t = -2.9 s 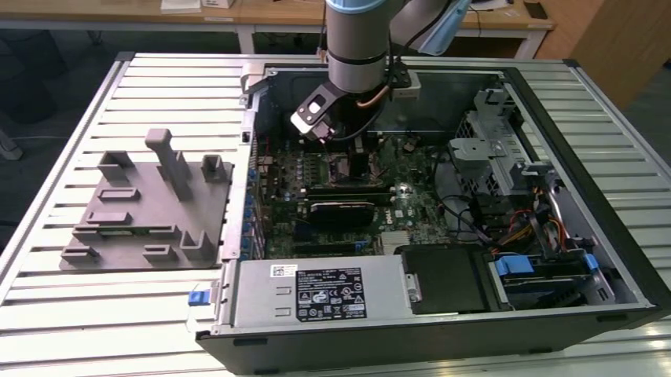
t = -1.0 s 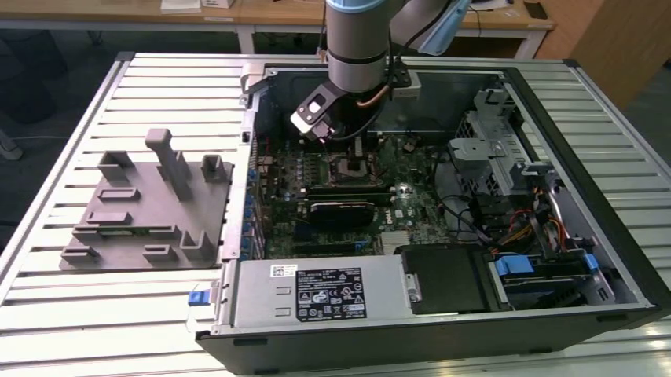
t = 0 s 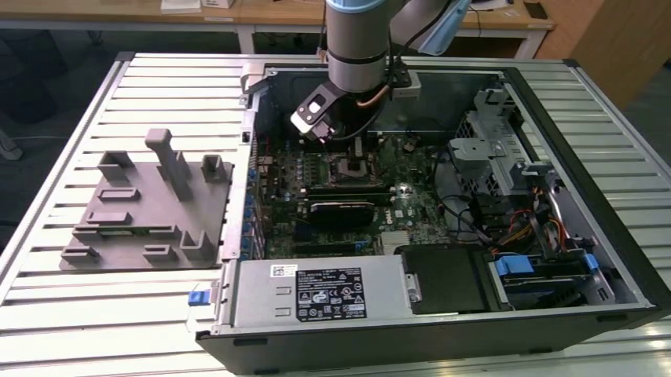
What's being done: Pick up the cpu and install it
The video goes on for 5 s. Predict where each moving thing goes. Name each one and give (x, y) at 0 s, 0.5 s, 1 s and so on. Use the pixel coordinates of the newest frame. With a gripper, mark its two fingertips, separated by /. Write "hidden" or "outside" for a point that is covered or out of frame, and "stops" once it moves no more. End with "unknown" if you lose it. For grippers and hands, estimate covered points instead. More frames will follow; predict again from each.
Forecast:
gripper: (353, 168)/(353, 168) (354, 166)/(354, 166) (354, 162)/(354, 162) (355, 157)/(355, 157) (356, 151)/(356, 150) (357, 146)/(357, 145) stops

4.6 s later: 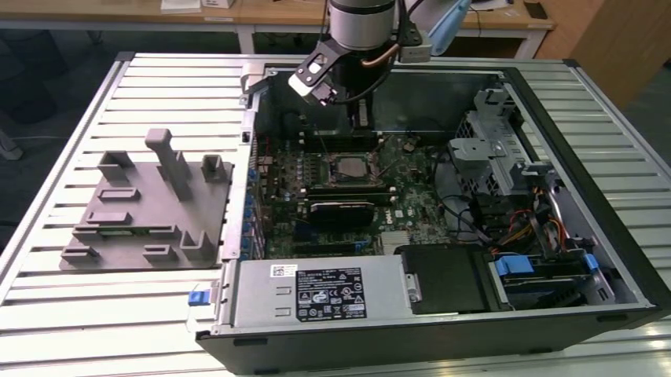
gripper: (357, 143)/(357, 143) (362, 143)/(362, 143) (371, 143)/(371, 143) (380, 143)/(380, 142) (385, 142)/(385, 142) (387, 140)/(387, 140) (394, 140)/(394, 139) (404, 139)/(404, 139) (410, 140)/(409, 139) (410, 142)/(410, 142) (409, 146)/(409, 146)

